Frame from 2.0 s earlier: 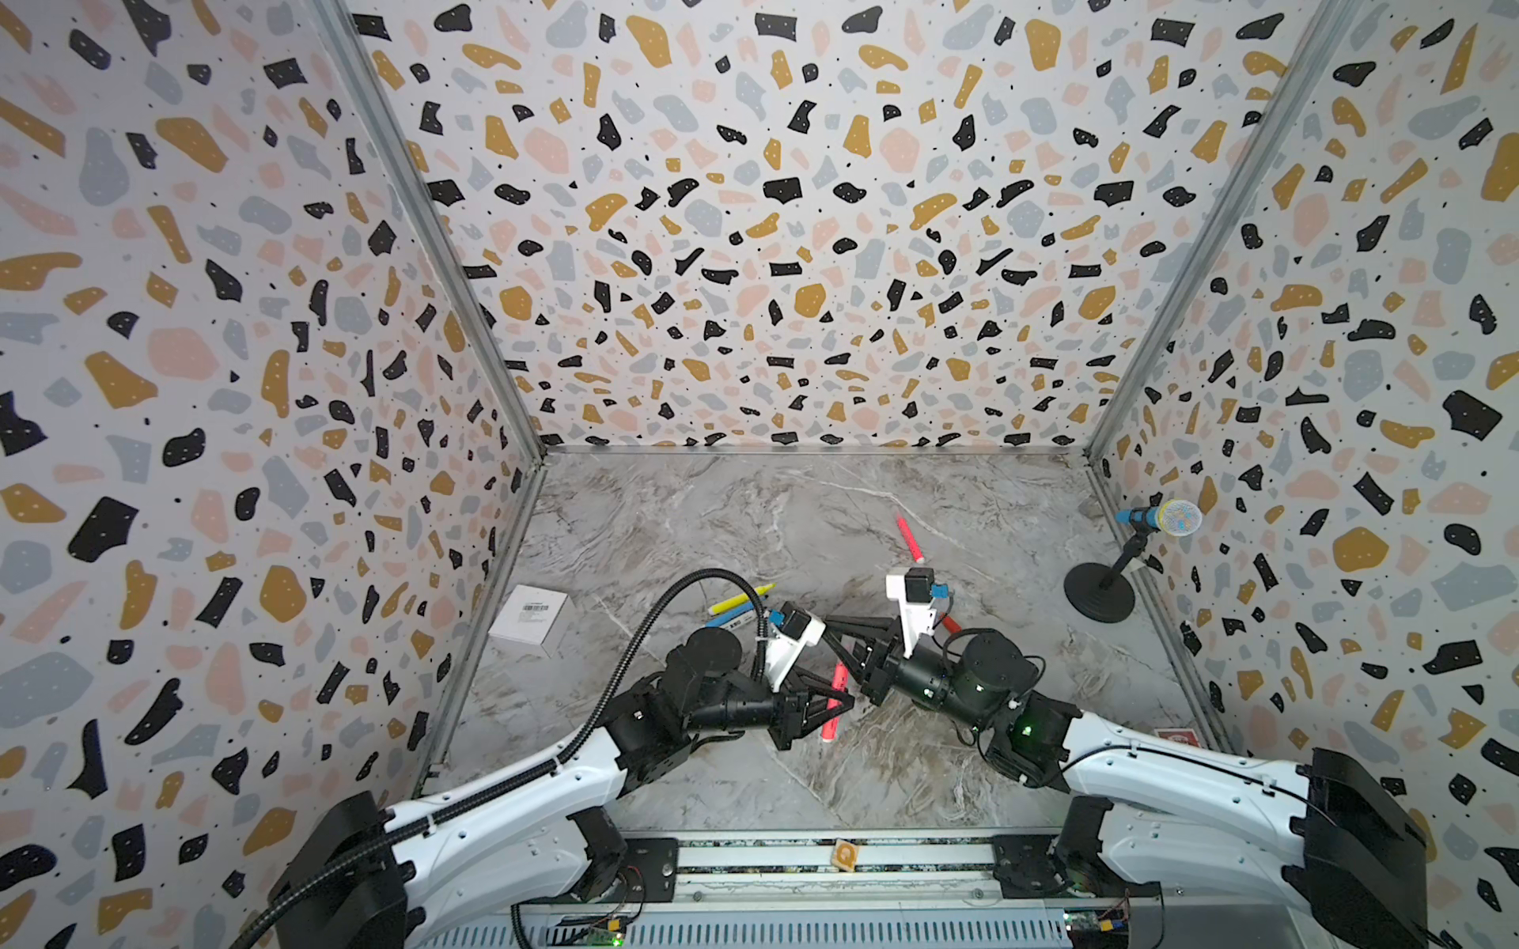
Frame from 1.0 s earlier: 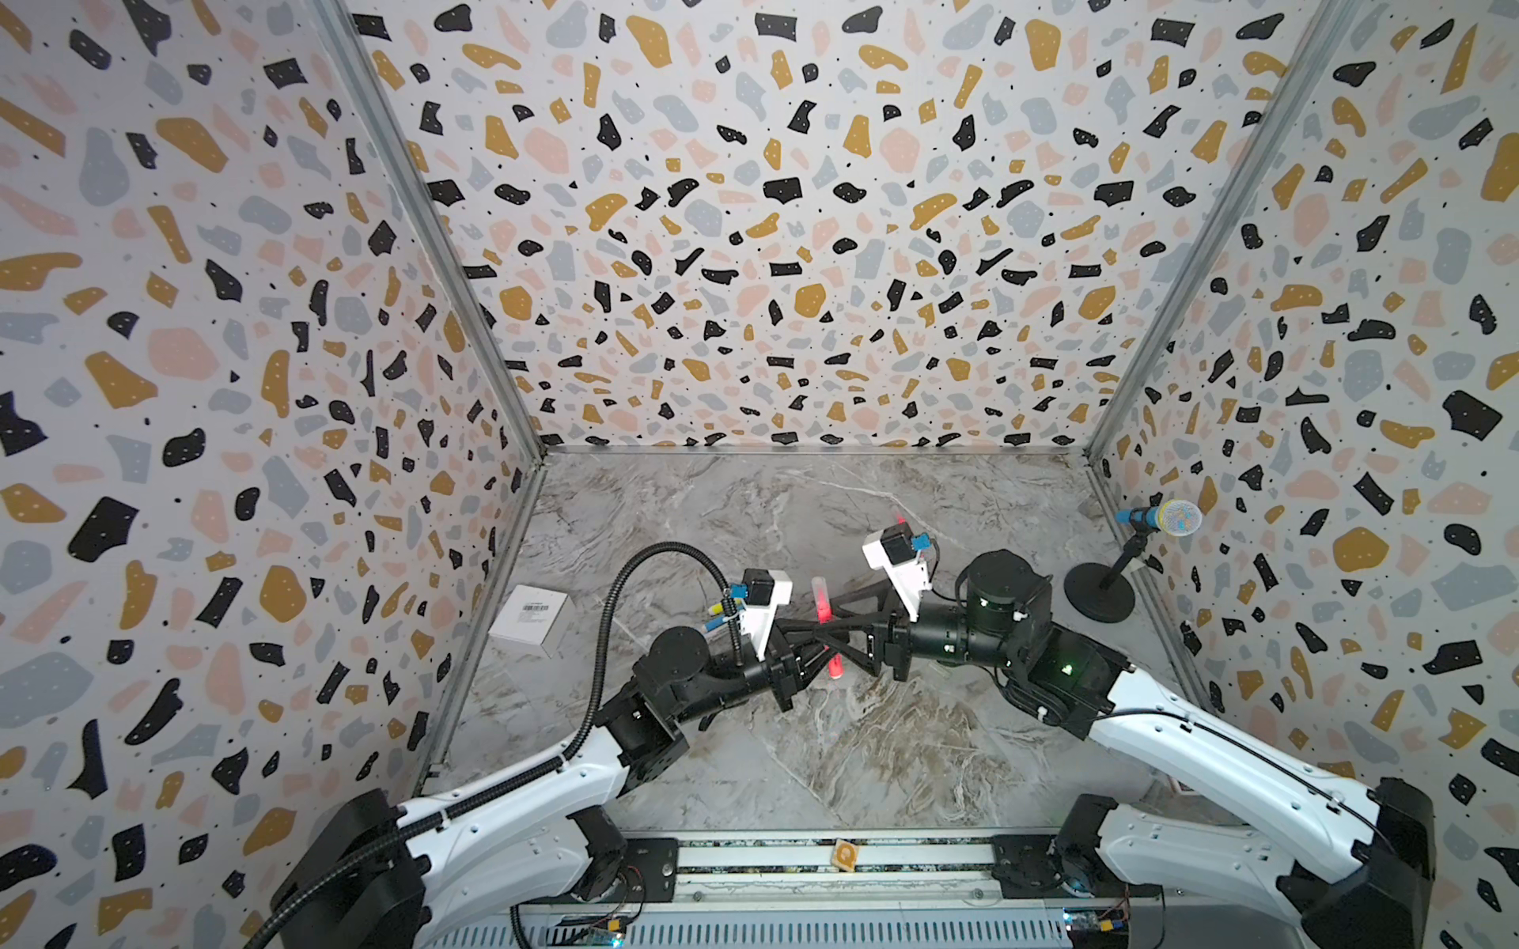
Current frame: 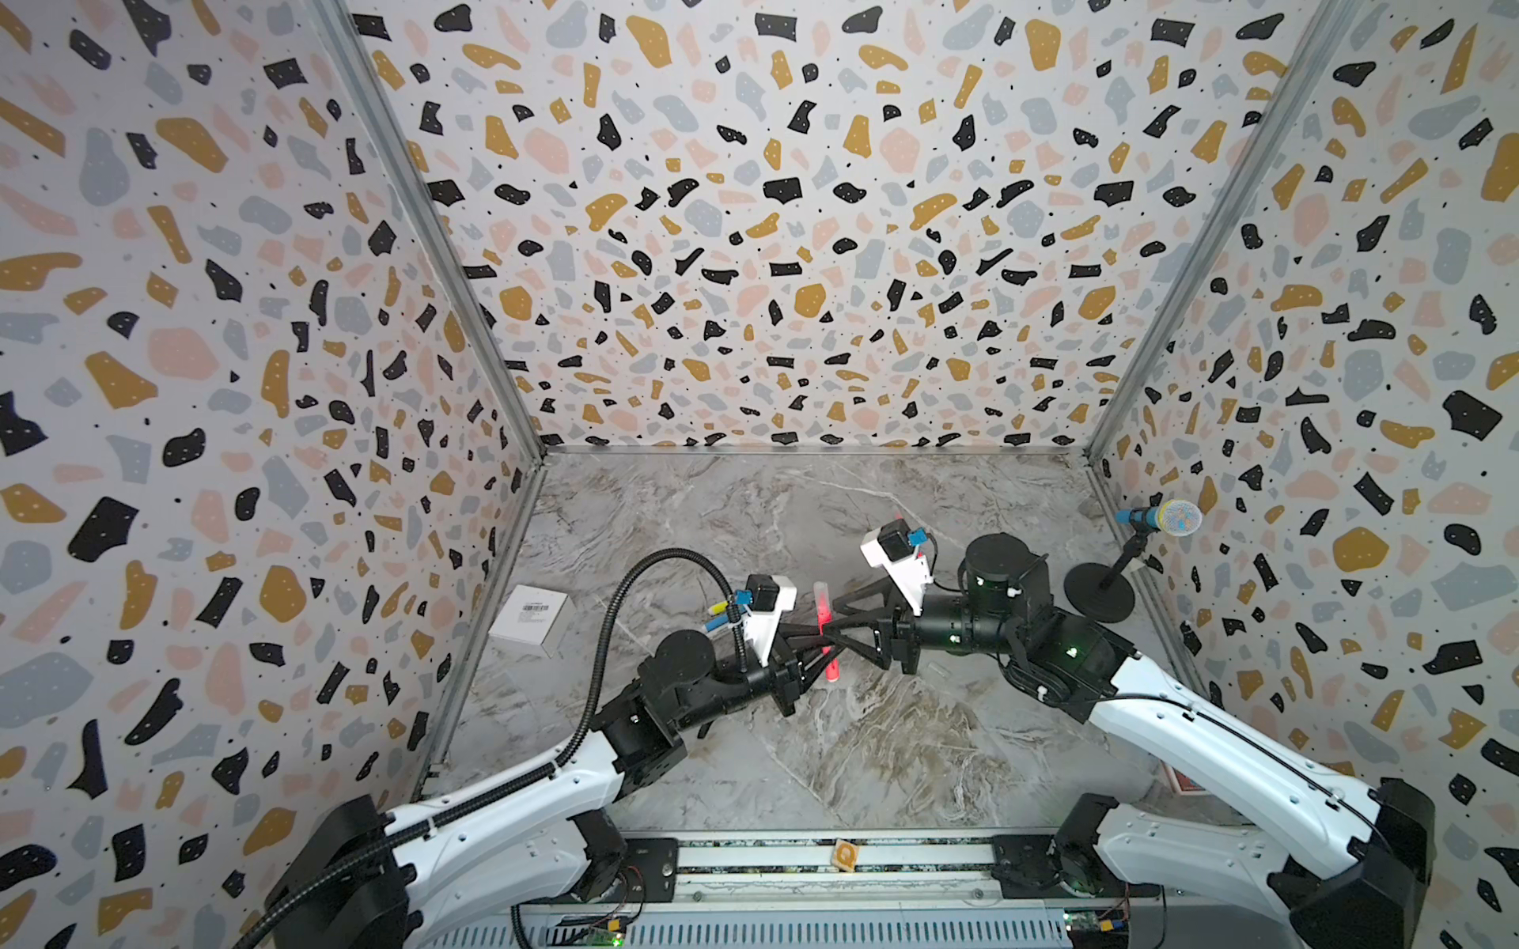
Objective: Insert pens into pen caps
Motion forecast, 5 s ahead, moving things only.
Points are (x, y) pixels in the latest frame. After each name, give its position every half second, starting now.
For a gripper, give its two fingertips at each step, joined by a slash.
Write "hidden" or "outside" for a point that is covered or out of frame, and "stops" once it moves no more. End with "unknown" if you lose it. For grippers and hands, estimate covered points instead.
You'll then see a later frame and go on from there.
pink highlighter: (826, 631) (828, 626) (888, 550) (892, 553) (894, 542) stops
left gripper: (838, 643)/(835, 655) (840, 643)/(838, 652) (776, 622)/(786, 629) (755, 631)/(767, 636) (748, 630)/(761, 635) (733, 629)/(749, 634) (741, 616)/(756, 623) (748, 606)/(762, 615) stops
right gripper: (828, 605)/(824, 631) (816, 617)/(819, 629) (878, 527)/(890, 536) (873, 536)/(892, 534) (877, 524)/(896, 528) (888, 518)/(903, 537) (907, 547)/(928, 578) (903, 583)/(932, 617) stops

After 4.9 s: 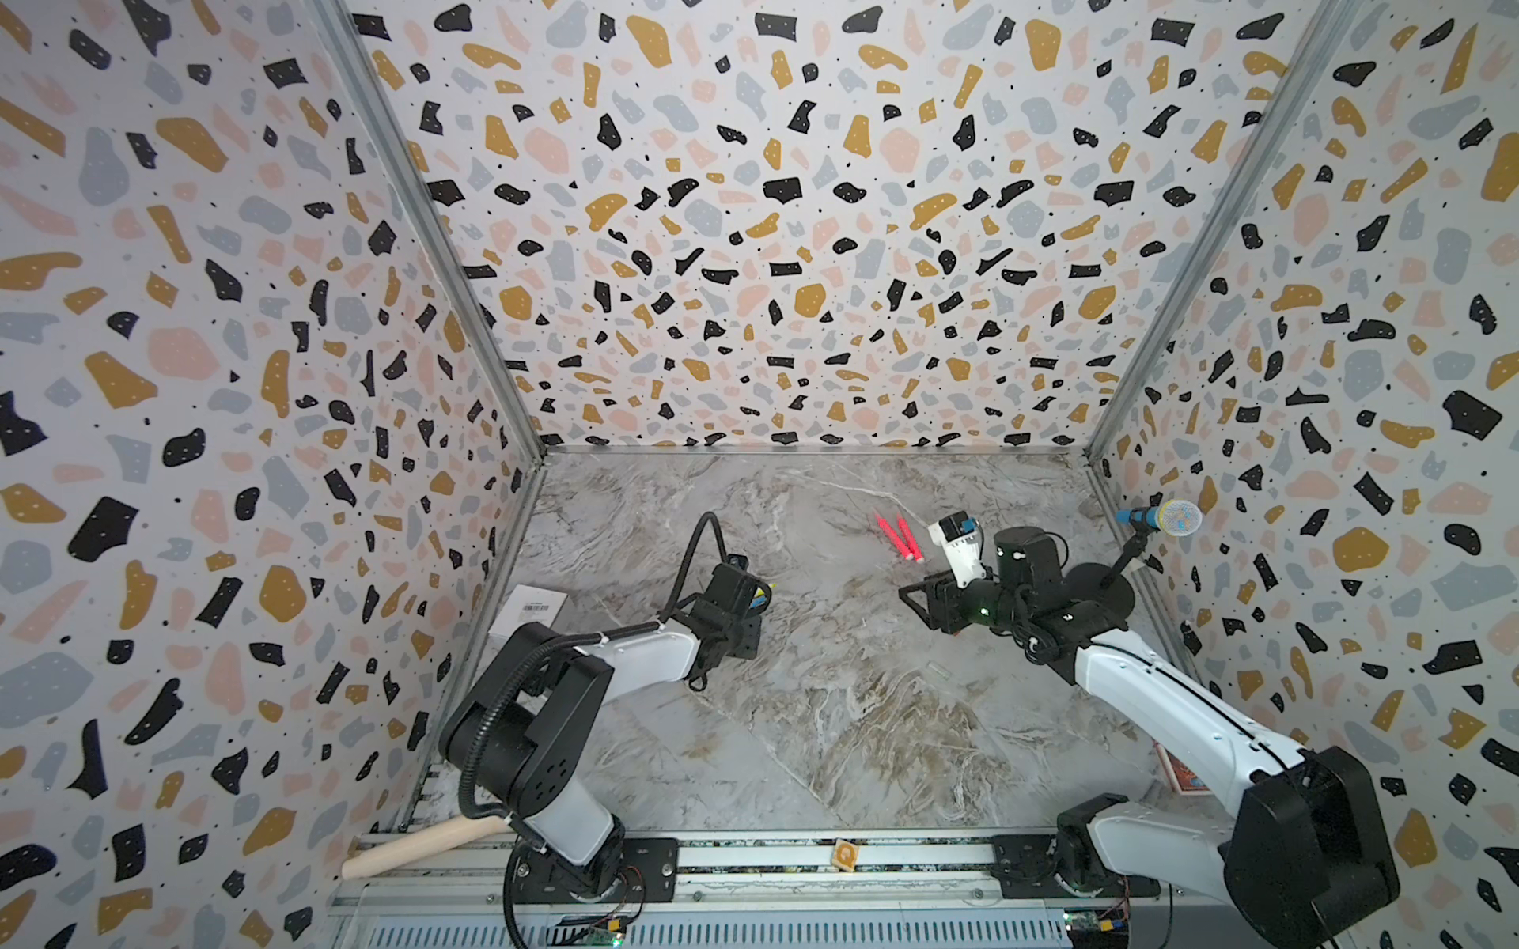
white marker pen: hidden hidden hidden (809, 612) (831, 629) (833, 635) (830, 639) (827, 640) (819, 642) stops
left gripper: (750, 607)/(764, 617) (764, 618)/(775, 627) (781, 626)/(790, 633) (802, 631)/(812, 638) (824, 648)/(833, 657) (835, 658)/(843, 667) (839, 659)/(846, 668) (836, 655)/(843, 665) (830, 657)/(837, 666) stops
right gripper: (900, 588)/(930, 624) (905, 587)/(936, 623) (914, 584)/(945, 622) (873, 641)/(864, 660) (838, 617)/(828, 631) (830, 619)/(826, 633) (828, 625)/(822, 639) (834, 618)/(827, 634) (874, 608)/(869, 627) (923, 598)/(920, 619) (933, 607)/(930, 628)

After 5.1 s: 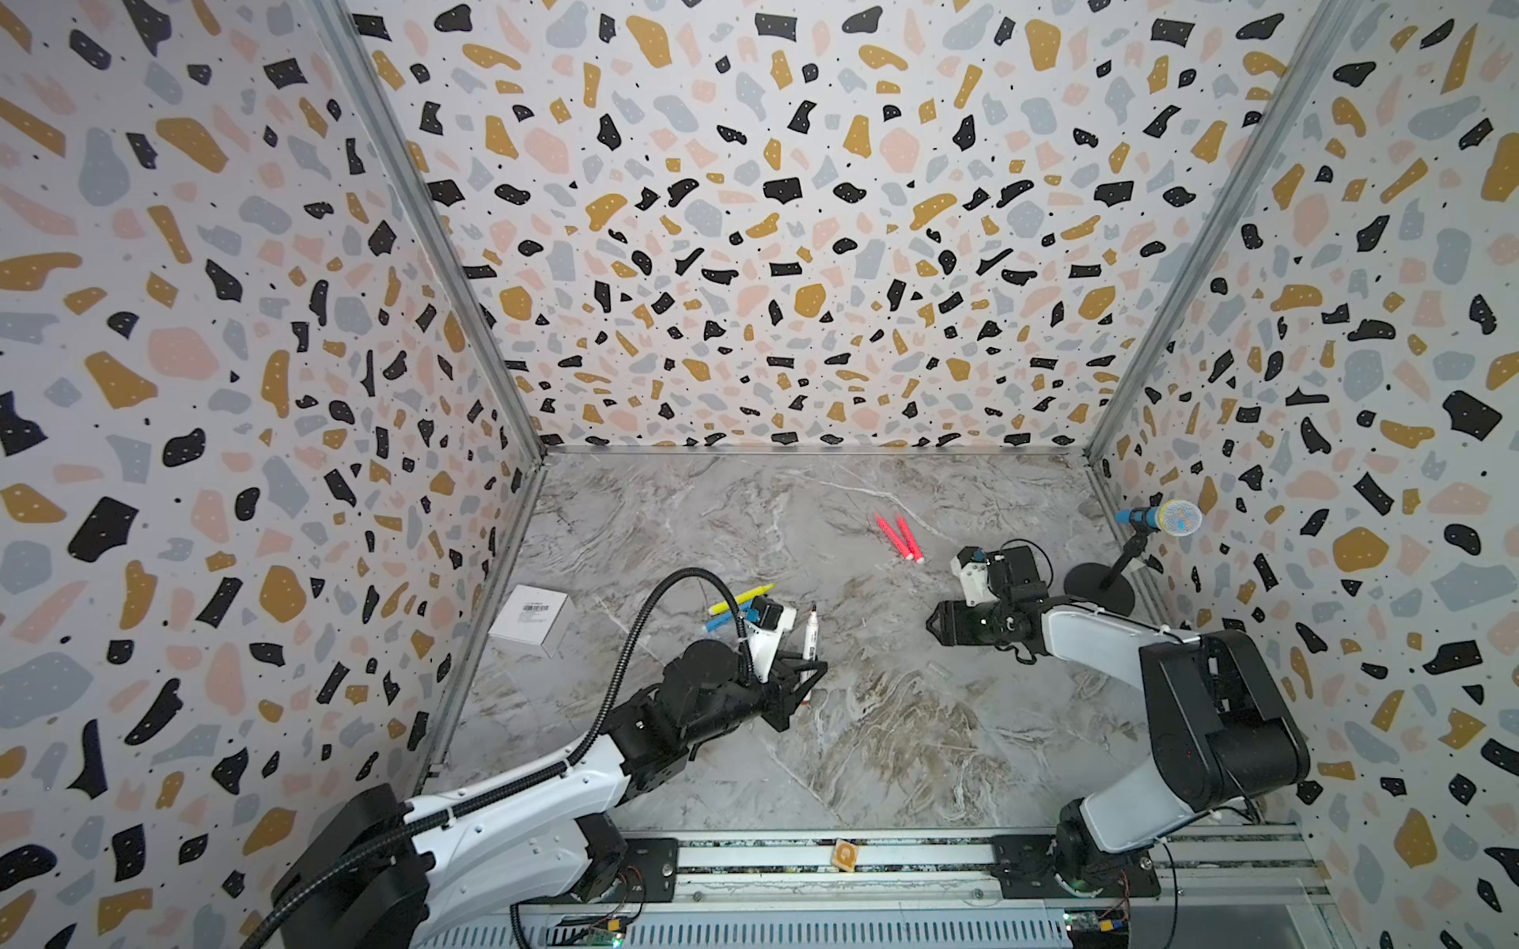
red pen cap: hidden hidden (930, 626) hidden hidden (949, 655) hidden hidden hidden (945, 652) (945, 652)
right gripper: (933, 610)/(930, 631) (902, 624)/(895, 643) (902, 595)/(904, 617) (914, 619)/(911, 638) (930, 611)/(931, 631) (935, 621)/(938, 641) (925, 657)/(922, 676) (917, 653)/(914, 672) (899, 638)/(897, 657) (909, 615)/(912, 637) (928, 623)/(939, 648)

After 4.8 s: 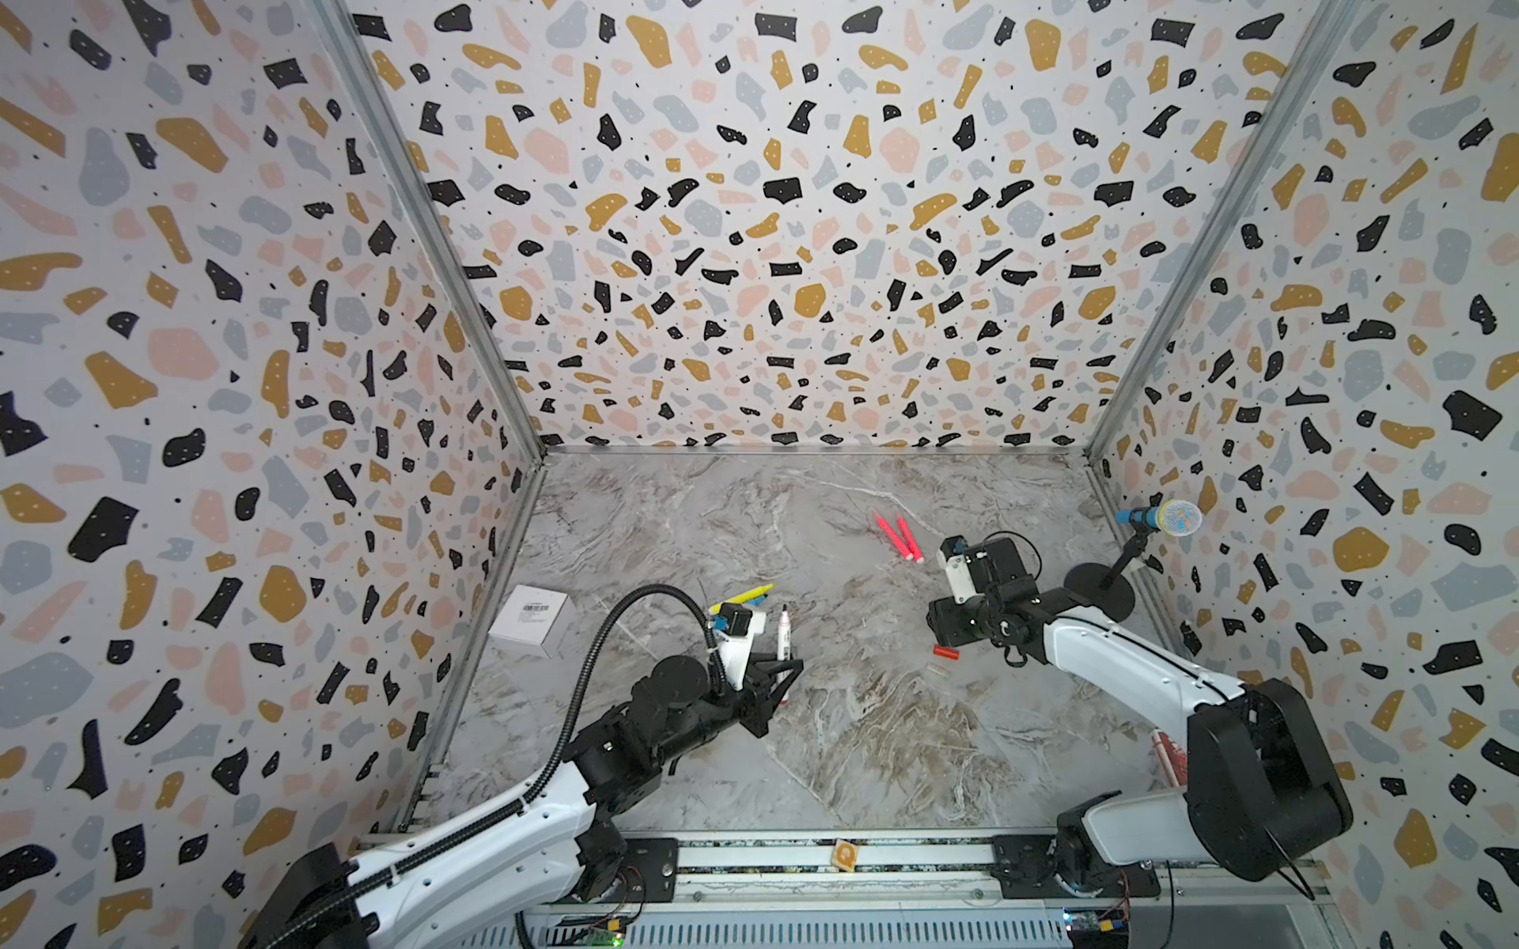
white marker pen: (783, 643) (781, 643) (779, 643) (778, 643) (781, 644) (811, 655) (832, 655) stops
red pen cap: (945, 652) hidden hidden hidden (943, 656) (888, 599) (851, 585) (838, 594) (838, 600) (839, 613) (836, 628)
left gripper: (795, 660)/(805, 667) (793, 660)/(802, 667) (791, 658)/(799, 667) (790, 657)/(797, 667) (792, 658)/(800, 667) (823, 669)/(832, 679) (844, 670)/(854, 680) stops
right gripper: (928, 612)/(938, 638) (928, 638)/(942, 662) (928, 643)/(944, 665) (926, 647)/(943, 667) (927, 650)/(939, 660) (882, 584)/(887, 597) (849, 564)/(851, 578) (835, 570)/(838, 584) (834, 577)/(836, 588) (836, 590)/(838, 602) (834, 605)/(836, 617)

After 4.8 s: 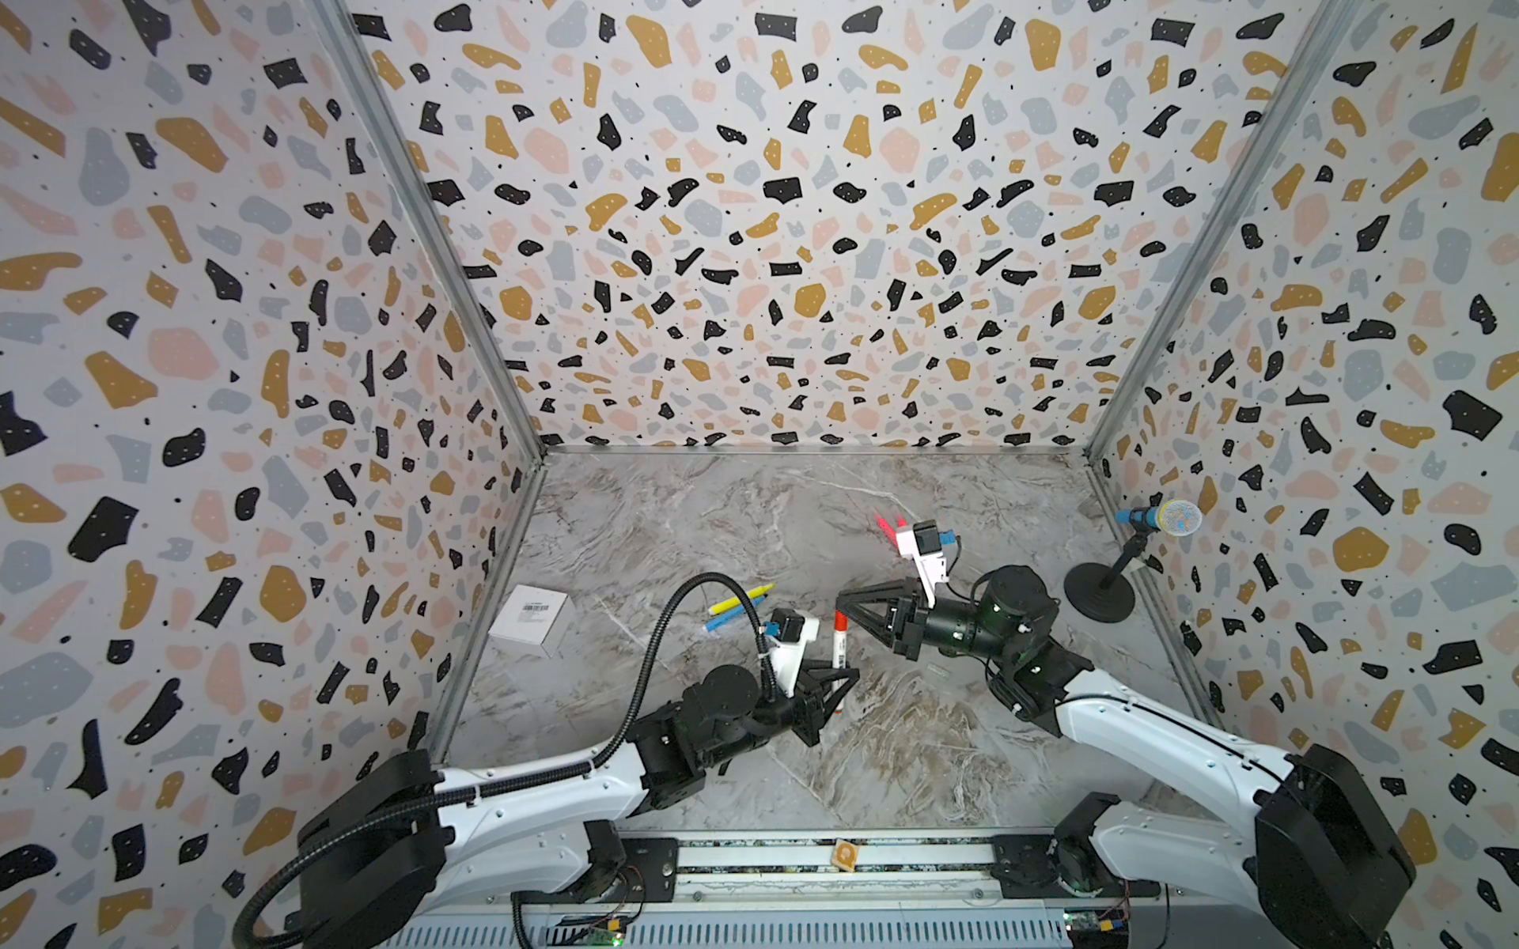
white marker pen: (838, 655) (829, 669) (820, 681) (812, 679) (803, 672) (797, 677) (795, 681) hidden hidden (799, 595) (833, 577)
red pen cap: (840, 622) (831, 639) (823, 652) (816, 651) (805, 644) (799, 649) (797, 655) hidden hidden (778, 564) (820, 545)
left gripper: (850, 669)/(859, 679) (842, 682)/(851, 692) (834, 693)/(843, 702) (824, 691)/(834, 701) (814, 686)/(824, 695) (805, 690)/(815, 698) (803, 694)/(813, 703) (804, 671)/(815, 681) (803, 612)/(816, 623) (806, 574)/(820, 586) (839, 561)/(852, 571)
right gripper: (838, 598)/(840, 610) (829, 615)/(831, 627) (820, 629)/(823, 641) (814, 627)/(816, 639) (803, 622)/(805, 634) (797, 628)/(800, 640) (792, 651)/(794, 664) (798, 692)/(798, 709) (836, 733)/(830, 749) (873, 724)/(862, 743) (917, 638)/(920, 669)

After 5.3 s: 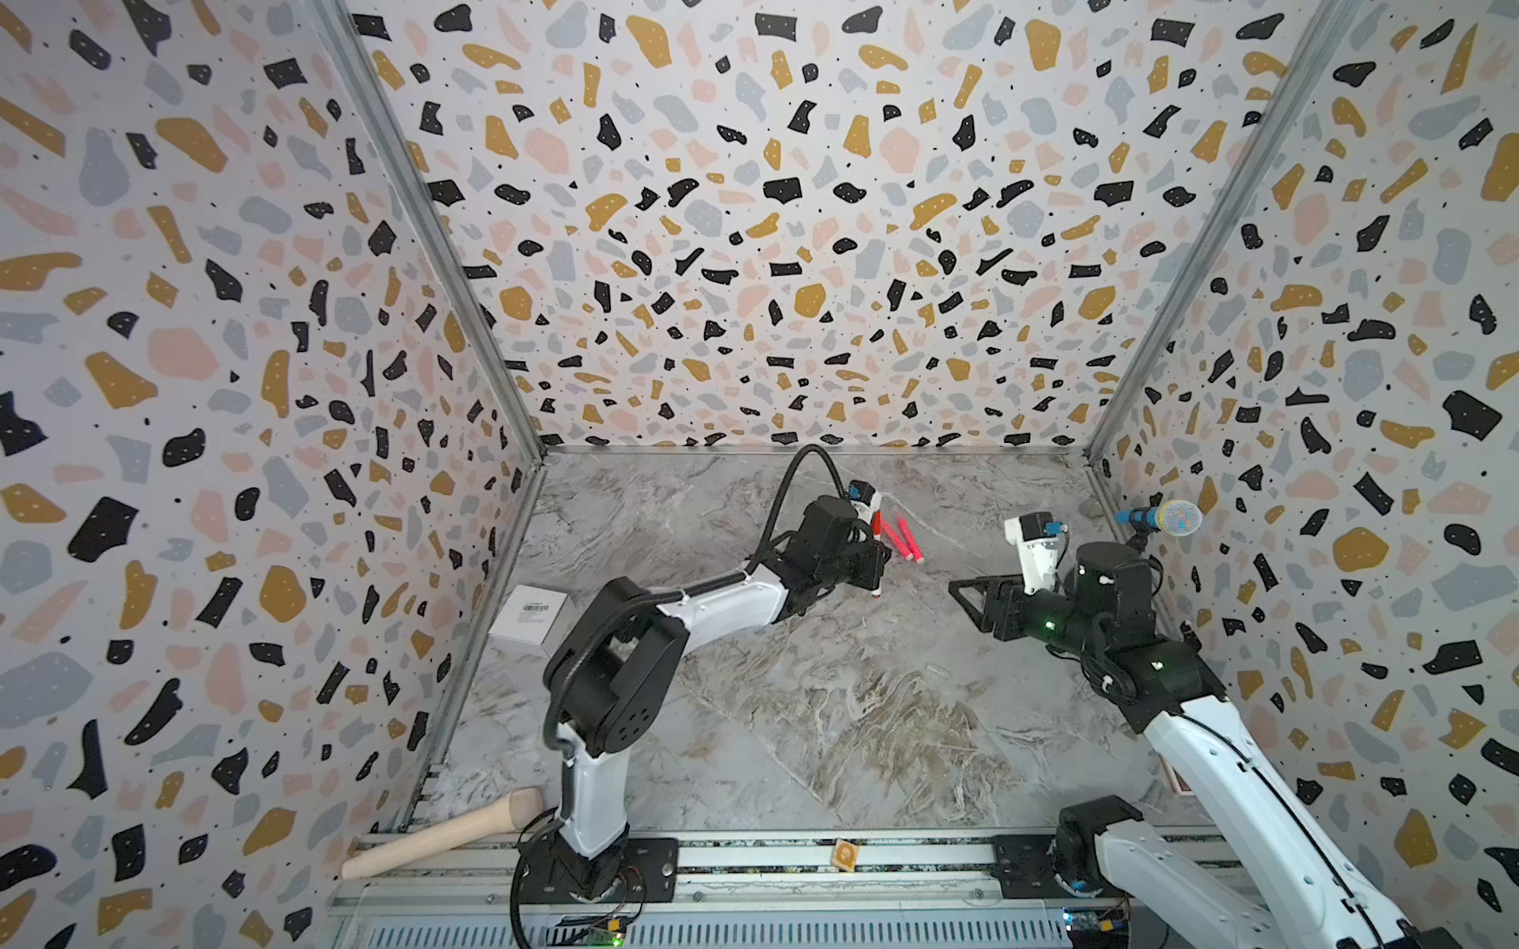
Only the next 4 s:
left gripper: (881, 548)/(892, 555) (885, 536)/(895, 546) (854, 522)/(860, 542) (824, 508)/(826, 539) (735, 599)/(745, 615) (734, 604)/(743, 621) (732, 613)/(741, 629) (727, 620)/(737, 637) (738, 625)/(745, 644)
right gripper: (949, 584)/(980, 626) (954, 574)/(985, 619) (954, 574)/(987, 622) (954, 574)/(990, 624) (927, 608)/(972, 655) stops

